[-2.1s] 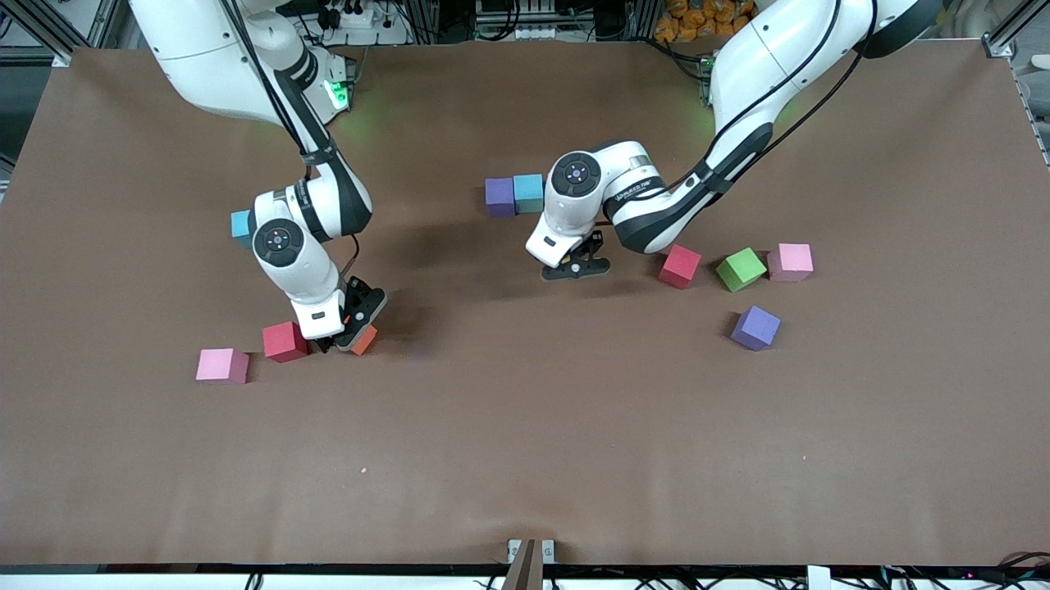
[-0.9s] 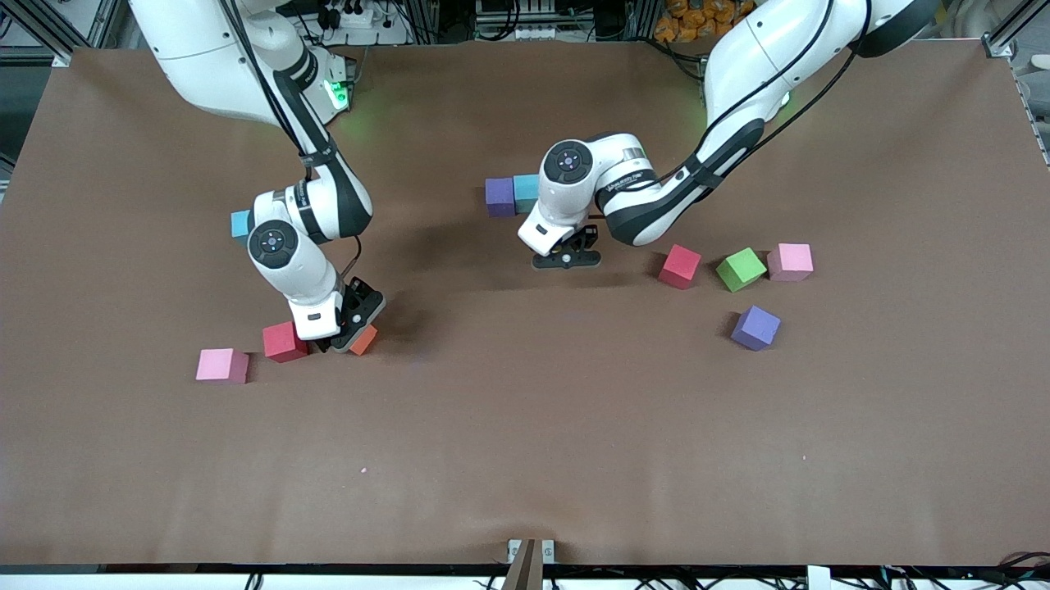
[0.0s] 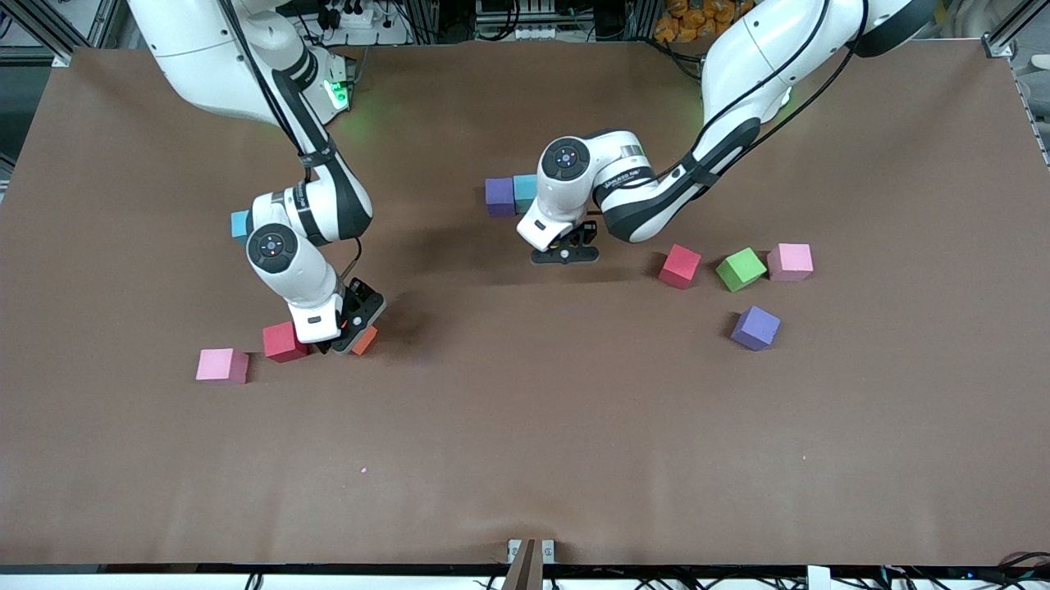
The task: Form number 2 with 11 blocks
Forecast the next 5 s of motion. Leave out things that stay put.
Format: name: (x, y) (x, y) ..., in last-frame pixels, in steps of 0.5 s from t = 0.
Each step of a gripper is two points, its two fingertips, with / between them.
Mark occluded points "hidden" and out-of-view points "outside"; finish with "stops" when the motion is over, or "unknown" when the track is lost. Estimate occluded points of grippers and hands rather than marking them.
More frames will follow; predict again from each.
orange cube: (358, 336) (358, 336) (358, 336) (373, 332) (389, 328) (434, 303) (475, 279) (498, 264) (521, 250) stops
robot's left gripper: (547, 248)/(570, 246) (543, 247)/(575, 245) (539, 248)/(580, 245) (546, 256)/(590, 248) (616, 281)/(663, 274) (664, 276)/(711, 280) (663, 261)/(707, 269) stops
robot's right gripper: (338, 345)/(366, 311) (333, 348)/(361, 314) (335, 348)/(363, 314) (343, 343)/(360, 321) (372, 336)/(386, 315) (433, 307)/(441, 284) (473, 284)/(479, 260) (510, 265)/(514, 242) (518, 256)/(523, 234) (520, 255)/(523, 233) (526, 253)/(529, 232)

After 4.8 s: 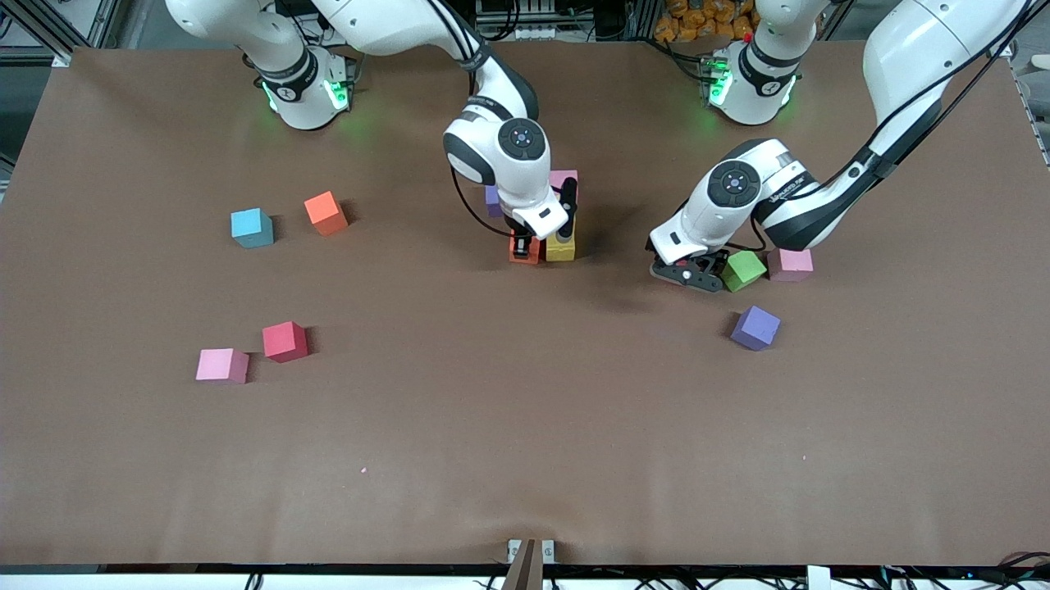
red cube: (679, 265) (679, 265) hidden hidden hidden (643, 291) (603, 271) (564, 250) (533, 238) (508, 234) (497, 231)
robot's left gripper: (659, 258)/(700, 270) (660, 257)/(701, 269) (665, 258)/(695, 267) (668, 266)/(692, 273) (651, 275)/(677, 282) (628, 280)/(655, 286) (595, 264)/(622, 267) (570, 254)/(596, 248) (522, 234)/(542, 217) (498, 244)/(505, 221) (496, 252)/(493, 228)
robot's right gripper: (522, 255)/(525, 233) (528, 254)/(530, 232) (529, 255)/(531, 233) (532, 252)/(533, 231) (529, 258)/(532, 224) (522, 258)/(526, 221) (477, 284)/(489, 244) (378, 338)/(405, 300) (289, 356)/(325, 325) (250, 357)/(291, 333) (245, 350)/(287, 332)

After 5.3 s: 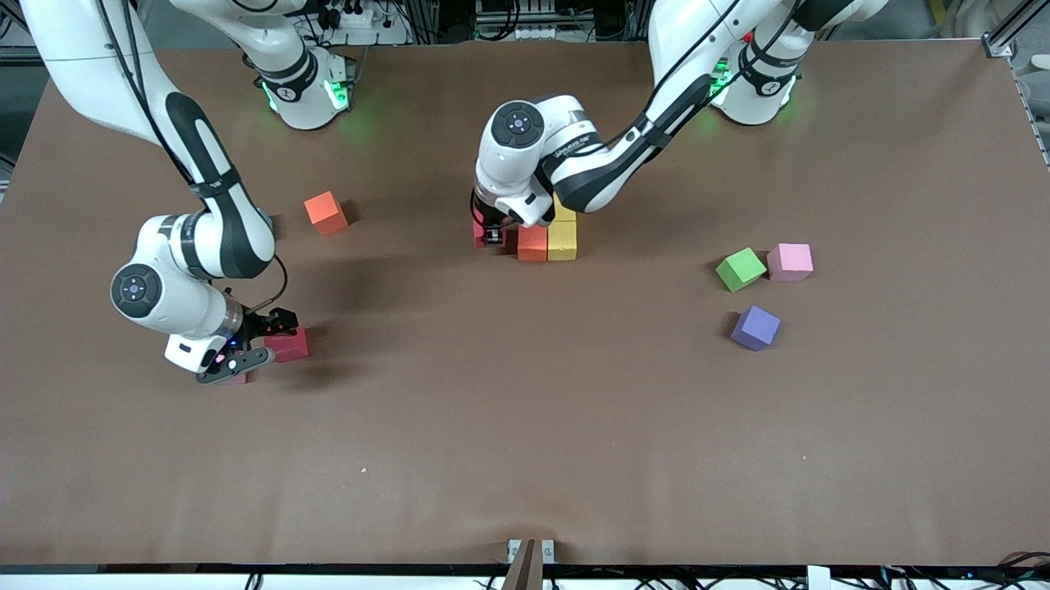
red cube: (285, 341) (285, 341) (286, 341) (291, 340) (297, 340) (308, 339) (318, 338) (319, 337) (323, 336) (331, 334) (342, 331)
robot's left gripper: (487, 240)/(485, 217) (491, 242)/(490, 220) (496, 244)/(495, 221) (499, 245)/(498, 223) (500, 246)/(499, 224) (501, 248)/(500, 226) (502, 252)/(501, 231) (502, 253)/(501, 231) (502, 256)/(501, 234) (503, 262)/(502, 228) (496, 264)/(495, 226)
robot's right gripper: (250, 347)/(291, 331) (256, 350)/(297, 335) (260, 349)/(301, 336) (263, 349)/(301, 337) (278, 347)/(303, 339) (294, 342)/(320, 335) (303, 340)/(328, 334) (302, 340)/(328, 334) (306, 338)/(332, 333) (315, 336)/(341, 332) (325, 332)/(351, 329)

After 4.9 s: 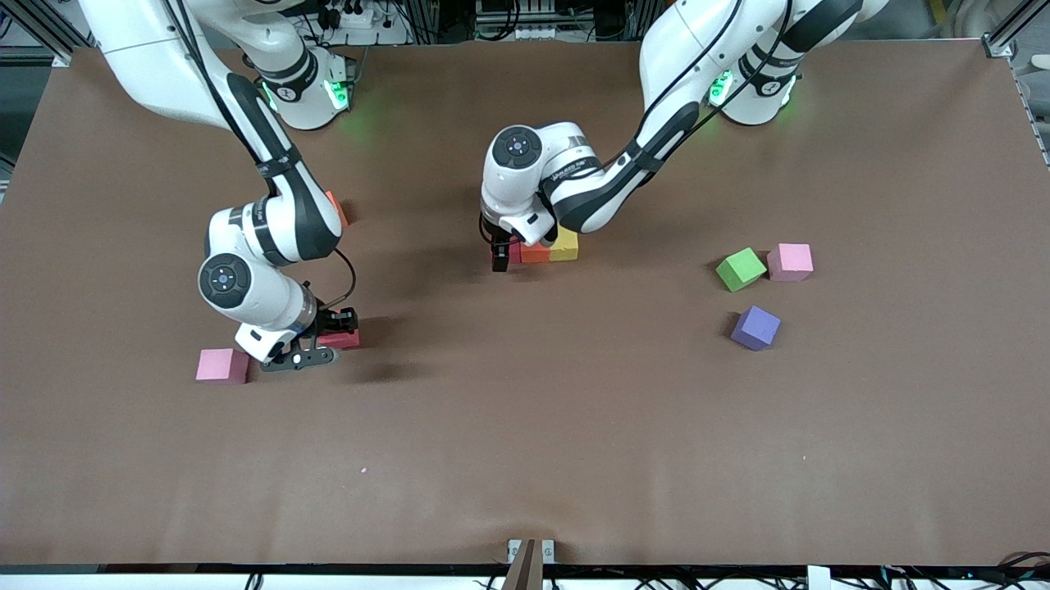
red cube: (338, 333) (362, 326) (398, 314) (434, 303) (470, 291) (501, 281) (478, 299) (430, 324) (384, 339) (359, 344) (349, 346)
robot's left gripper: (497, 265)/(495, 227) (510, 273)/(509, 233) (537, 304)/(543, 262) (599, 312)/(628, 275) (599, 312)/(628, 275) (600, 312)/(630, 276) (603, 312)/(636, 278) (603, 312)/(636, 278) (606, 312)/(640, 280) (601, 313)/(640, 288) (600, 313)/(641, 291)
robot's right gripper: (323, 334)/(349, 329) (346, 326)/(372, 323) (390, 317)/(417, 314) (450, 297)/(476, 295) (482, 287)/(508, 284) (485, 286)/(511, 282) (464, 301)/(490, 298) (417, 320)/(444, 315) (366, 340)/(392, 333) (341, 348)/(368, 341) (332, 349)/(358, 343)

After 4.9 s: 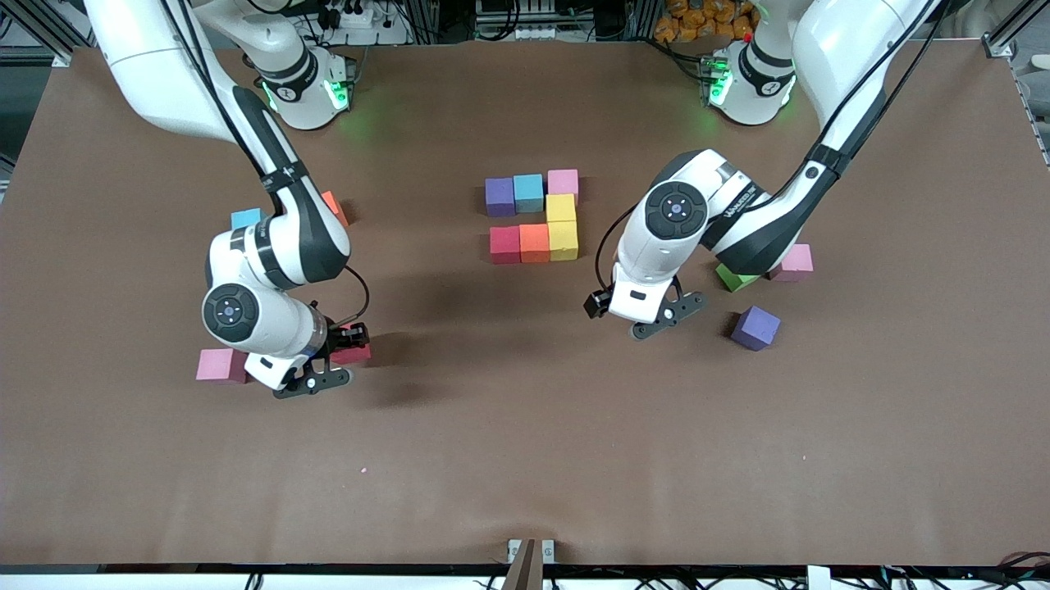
red cube: (349, 346) (347, 346) (366, 342) (423, 325) (488, 294) (501, 287) (507, 284) stops
purple cube: (755, 328) (755, 328) (755, 328) (755, 328) (755, 328) (755, 328) (755, 328) (746, 329) (730, 331) (711, 331) (688, 328)
robot's left gripper: (600, 313)/(641, 291) (629, 322)/(672, 302) (694, 319)/(743, 320) (737, 308)/(783, 325) (745, 308)/(787, 329) (745, 312)/(786, 333) (741, 314)/(781, 335) (742, 316)/(775, 334) (734, 325)/(758, 336) (692, 321)/(718, 327) (673, 317)/(700, 320)
robot's right gripper: (333, 350)/(360, 343) (330, 349)/(357, 343) (345, 346)/(372, 340) (407, 323)/(434, 317) (471, 297)/(497, 292) (488, 288)/(514, 284) (491, 286)/(516, 282) stops

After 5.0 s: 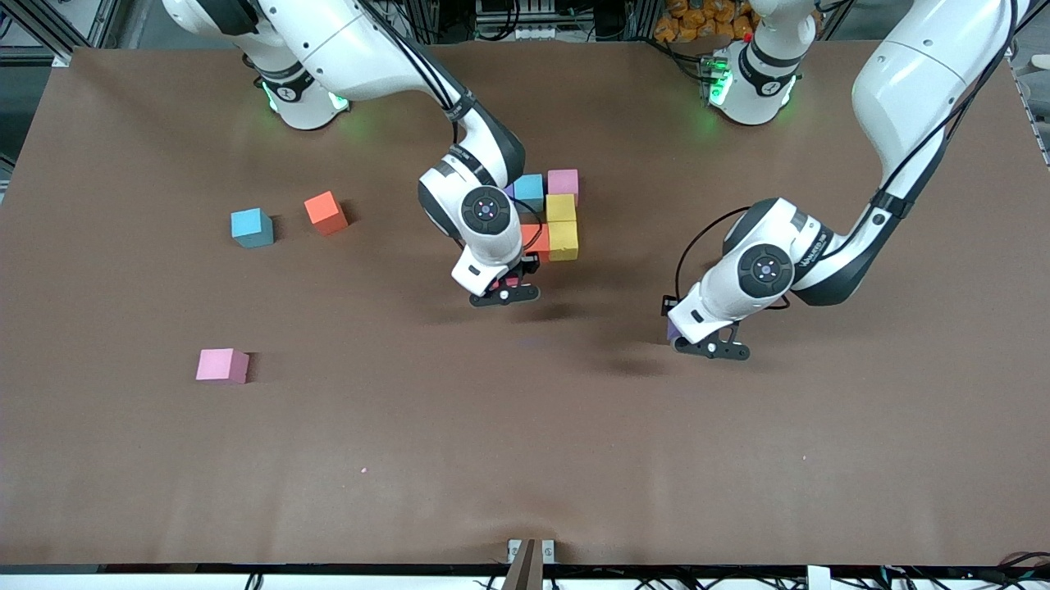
purple cube: (687, 328) (667, 325) (655, 325) (640, 325) (602, 330) (565, 333) (530, 326) (517, 316) stops
robot's left gripper: (673, 317)/(700, 320) (653, 316)/(680, 317) (638, 313)/(665, 313) (626, 315)/(653, 314) (588, 321)/(615, 319) (549, 329)/(575, 324) (511, 327)/(535, 319) (500, 317)/(524, 309) (500, 309)/(523, 300) stops
robot's right gripper: (493, 279)/(518, 276) (493, 277)/(519, 274) (490, 273)/(520, 269) (480, 276)/(523, 270) (454, 290)/(499, 287) (367, 328)/(414, 330) (238, 364)/(284, 365) (178, 370)/(223, 366) (180, 376)/(224, 371) (184, 377)/(228, 372) (194, 375)/(236, 369)

